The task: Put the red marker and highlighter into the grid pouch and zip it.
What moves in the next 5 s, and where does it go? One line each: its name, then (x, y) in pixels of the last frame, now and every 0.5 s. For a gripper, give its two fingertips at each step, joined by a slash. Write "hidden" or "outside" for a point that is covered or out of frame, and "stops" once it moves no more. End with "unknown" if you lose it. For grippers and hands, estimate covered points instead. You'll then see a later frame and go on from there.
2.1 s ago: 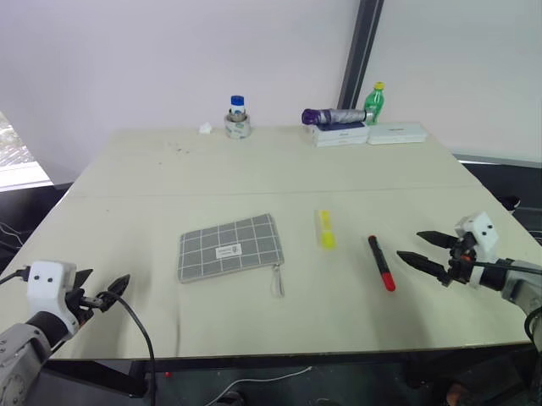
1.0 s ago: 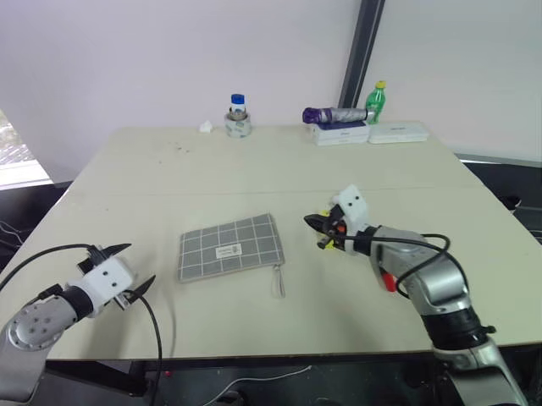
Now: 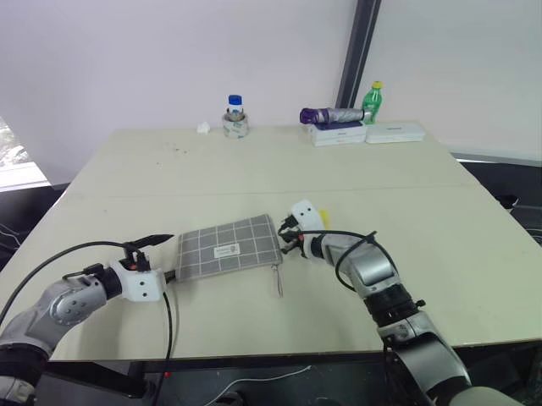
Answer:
gray grid zipper pouch: (229, 248) (225, 250) (219, 253) (221, 246) (229, 227) (239, 216) (250, 220) (257, 219) (265, 217) (261, 211) (256, 206)
left gripper: (174, 235)/(183, 271) (185, 246)/(189, 278) (194, 260)/(192, 286) (203, 266)/(200, 272) (206, 244)/(206, 250) (213, 234)/(217, 238) (222, 239)/(226, 243) (229, 235)/(233, 239) (236, 232)/(240, 236) (233, 228)/(237, 232) (230, 224)/(234, 228)
right gripper: (281, 222)/(285, 220) (272, 224)/(275, 222) (265, 228)/(268, 225) (268, 225)/(272, 219) (282, 217)/(294, 204) (282, 216)/(304, 198) (266, 223)/(284, 210) (247, 238)/(257, 231) (228, 254)/(230, 250) (259, 249)/(264, 240) (291, 244)/(298, 230)

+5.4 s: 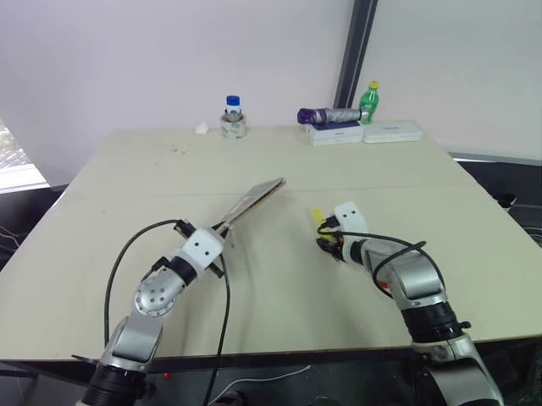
gray grid zipper pouch: (252, 201) (257, 204) (263, 211) (267, 210) (267, 212) (266, 210) (268, 215) (271, 228) (274, 240) (278, 246) (278, 231)
yellow highlighter: (324, 228) (324, 207) (311, 207) (309, 211) (313, 217) (316, 216) (316, 221) (312, 236) (307, 252) (295, 256) (290, 251)
left gripper: (227, 221)/(231, 224) (229, 224)/(234, 228) (238, 228)/(242, 233) (238, 228)/(242, 233) (238, 228)/(242, 233) (238, 228)/(242, 233) (241, 233)/(244, 238) (248, 244)/(249, 250) (255, 256)/(254, 262) (263, 263)/(261, 271) (258, 248)/(258, 255)
right gripper: (316, 240)/(325, 222) (328, 222)/(338, 212) (318, 222)/(328, 211) (317, 228)/(327, 217) (321, 231)/(331, 220) (324, 231)/(334, 220) (325, 235)/(333, 224) (319, 249)/(326, 235) (313, 262)/(318, 247) (306, 271)/(309, 245) (334, 271)/(353, 239)

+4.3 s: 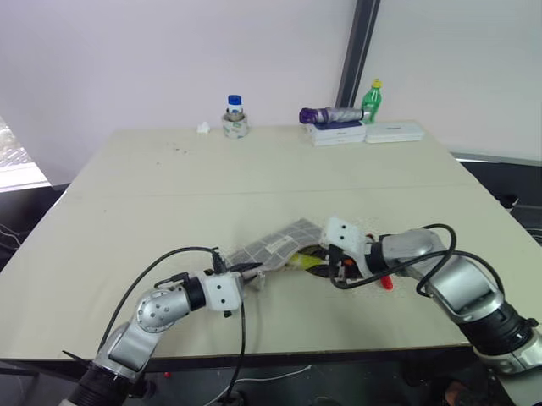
gray grid zipper pouch: (276, 248) (280, 243) (275, 213) (279, 216) (284, 218) (287, 222) (289, 228) (291, 230) (294, 228) (296, 226) (299, 212)
yellow highlighter: (298, 260) (290, 251) hidden hidden hidden hidden hidden hidden hidden hidden hidden
black marker with red cap: (382, 263) (382, 263) (382, 263) (365, 249) (348, 236) (334, 230) (317, 239) (302, 241) (295, 235) (287, 230) hidden
left gripper: (263, 264)/(260, 271) (264, 261)/(263, 270) (248, 228)/(252, 233) (252, 230)/(256, 235) (255, 233)/(260, 238) (259, 236)/(263, 241) (265, 242)/(267, 248) (268, 244)/(270, 250) (266, 241)/(268, 246) (264, 237)/(267, 243) (271, 223)/(274, 228)
right gripper: (305, 270)/(298, 252) (308, 273)/(325, 234) (372, 267)/(395, 247) (362, 256)/(379, 240) (353, 245)/(362, 233) (343, 239)/(347, 231) (324, 242)/(327, 236) (314, 243)/(317, 234) (320, 239)/(325, 220) (326, 234)/(333, 205) (312, 226)/(319, 203)

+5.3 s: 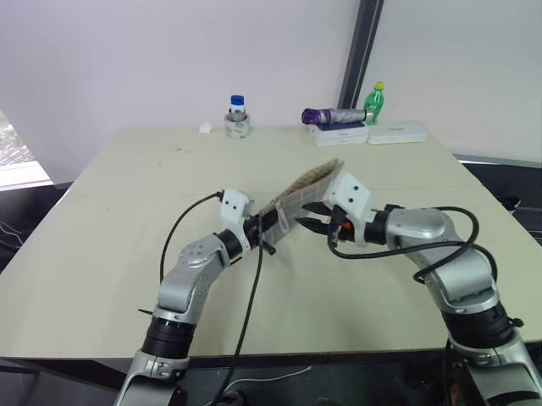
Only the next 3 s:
gray grid zipper pouch: (301, 199) (302, 189) (301, 198) (299, 208) (296, 217) (290, 229) (285, 244)
left gripper: (279, 211)/(281, 215) (281, 204)/(284, 209) (278, 210)/(282, 214) (275, 217)/(279, 221) (271, 224)/(276, 228) (252, 231)/(264, 242) (231, 239)/(253, 259)
right gripper: (295, 219)/(302, 206) (287, 215)/(293, 205) (307, 207)/(313, 199) (335, 196)/(339, 190) (363, 184)/(366, 180) (357, 207)/(365, 193) (352, 235)/(367, 210)

